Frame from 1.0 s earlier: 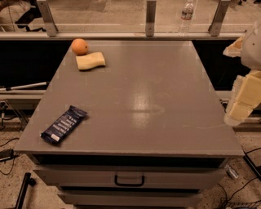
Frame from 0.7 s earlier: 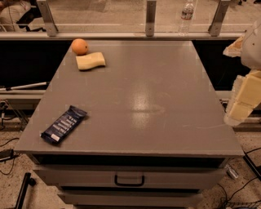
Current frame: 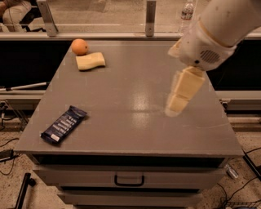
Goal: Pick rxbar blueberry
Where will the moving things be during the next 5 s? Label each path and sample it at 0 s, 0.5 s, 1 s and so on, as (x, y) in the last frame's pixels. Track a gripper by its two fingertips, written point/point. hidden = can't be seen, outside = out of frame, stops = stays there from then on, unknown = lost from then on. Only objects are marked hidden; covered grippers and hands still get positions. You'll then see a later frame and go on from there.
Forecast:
dark blue RXBAR blueberry bar: (64, 125) (64, 125) (64, 125) (64, 125) (64, 125) (64, 125) (64, 125) (63, 126) (60, 127) (59, 125) (58, 125)
robot gripper: (170, 113)/(169, 53) (137, 119)/(139, 62) (104, 124)/(108, 71) (95, 128)/(96, 77) (86, 133)/(84, 83) (79, 137)/(75, 88) (75, 141)/(70, 91) (69, 134)/(66, 102) (65, 129)/(64, 113) (64, 127)/(63, 112) (63, 126)/(62, 112)

